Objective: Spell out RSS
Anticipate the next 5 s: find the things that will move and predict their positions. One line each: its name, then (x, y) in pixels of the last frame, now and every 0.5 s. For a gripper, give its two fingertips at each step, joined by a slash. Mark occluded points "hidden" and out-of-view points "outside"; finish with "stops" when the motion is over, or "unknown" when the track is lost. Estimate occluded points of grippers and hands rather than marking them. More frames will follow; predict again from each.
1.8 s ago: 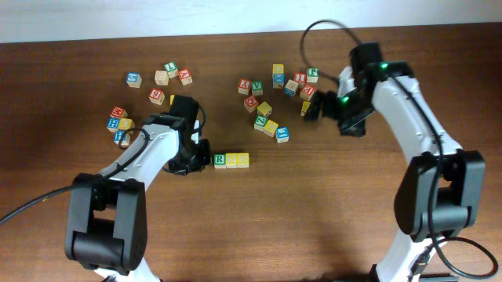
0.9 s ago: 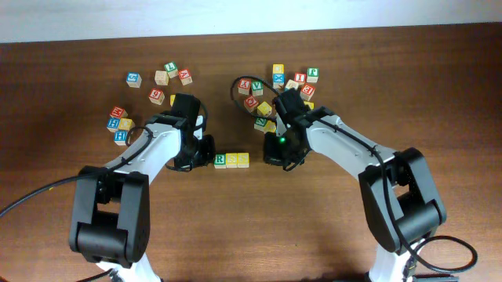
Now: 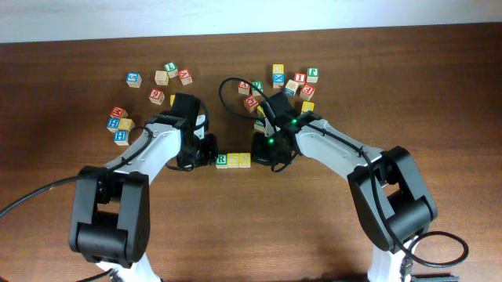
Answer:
robot's left gripper: (212, 160)/(212, 160) (212, 161)/(212, 161) (212, 161)/(212, 161) (208, 164)/(208, 164) (185, 163)/(194, 161) (155, 168)/(190, 158) (139, 174)/(173, 160) stops
robot's right gripper: (254, 160)/(254, 160) (252, 159)/(252, 159) (252, 159)/(252, 159) (261, 163)/(261, 163) (271, 175)/(271, 175) (250, 176)/(250, 176) (249, 176)/(249, 176) (245, 172)/(245, 172) (245, 172)/(245, 172) (248, 175)/(248, 175) (258, 160)/(259, 160)

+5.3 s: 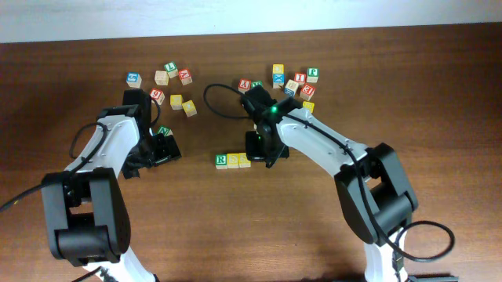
robot's right gripper: (259, 158)/(259, 158) (251, 161)/(251, 161) (252, 162)/(252, 162) (289, 145)/(289, 145) (326, 144)/(329, 144) (334, 148)/(384, 156) (280, 109)/(280, 109) (228, 131)/(228, 131) (227, 147)/(227, 147) (225, 153)/(225, 153) (240, 146)/(240, 146)

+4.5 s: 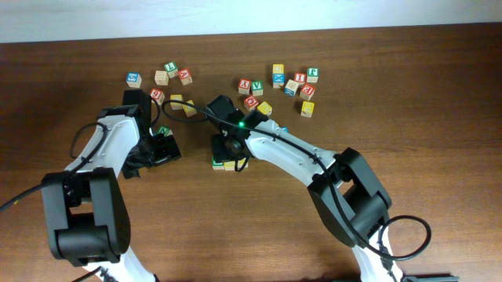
robot's right gripper: (225, 153)/(225, 153) (240, 146)/(240, 146) (252, 139)/(252, 139) (244, 149)/(244, 149) (239, 153)/(239, 153) (255, 149)/(256, 149) (240, 182)/(241, 182) (241, 187)/(241, 187) (251, 176)/(251, 176) (247, 169)/(247, 169) (253, 174)/(253, 174)

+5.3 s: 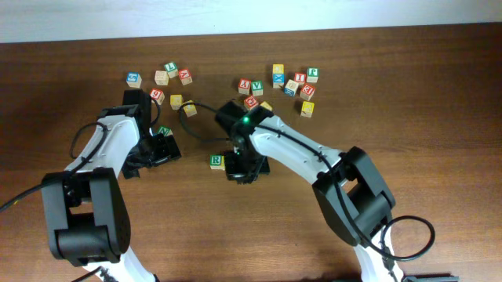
robot's left gripper: (139, 174)/(173, 160) (139, 174)/(173, 160) (139, 174)/(173, 160) (139, 174)/(173, 160) (139, 174)/(173, 160) (159, 175)/(191, 158) (187, 159)/(187, 159) (197, 157)/(197, 157) (200, 159)/(200, 159) (206, 164)/(206, 164) (208, 165)/(208, 165)
robot's right gripper: (240, 181)/(240, 181) (238, 176)/(238, 176) (236, 172)/(237, 172) (236, 172)/(236, 172) (251, 158)/(252, 158) (283, 138)/(284, 138) (276, 142)/(276, 142) (259, 154)/(259, 154) (253, 159)/(253, 159) (249, 163)/(249, 163) (246, 163)/(246, 163)

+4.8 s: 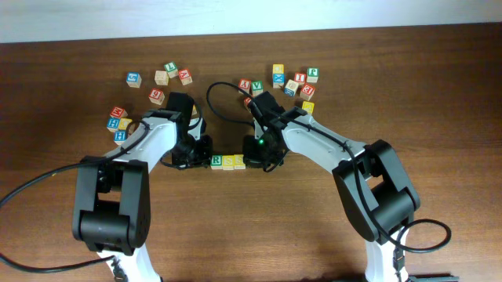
robot's left gripper: (208, 164)/(208, 164) (207, 166)/(207, 166) (207, 165)/(207, 165) (193, 164)/(193, 164) (162, 159)/(162, 159) (155, 160)/(155, 160) (152, 162)/(158, 159) stops
robot's right gripper: (247, 164)/(247, 164) (245, 163)/(246, 163) (247, 165)/(247, 165) (258, 163)/(258, 163) (237, 183)/(237, 183) (227, 184)/(227, 184) (227, 179)/(227, 179) stops

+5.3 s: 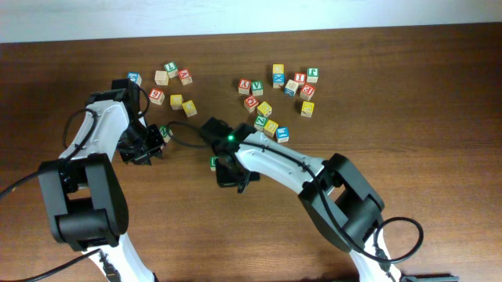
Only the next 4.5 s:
robot's left gripper: (151, 162)/(158, 159) (151, 163)/(158, 159) (150, 163)/(158, 159) (150, 163)/(158, 159) (150, 163)/(158, 159) (150, 163)/(158, 159) (163, 162)/(163, 162) (195, 164)/(195, 164) (201, 167)/(201, 167) (205, 165)/(205, 165)
robot's right gripper: (235, 182)/(236, 182) (240, 175)/(240, 174) (237, 179)/(237, 179) (230, 177)/(230, 177) (228, 174)/(228, 174) (227, 173)/(227, 173) (238, 162)/(238, 162) (264, 149)/(264, 149) (252, 155)/(252, 155) (246, 157)/(246, 157)

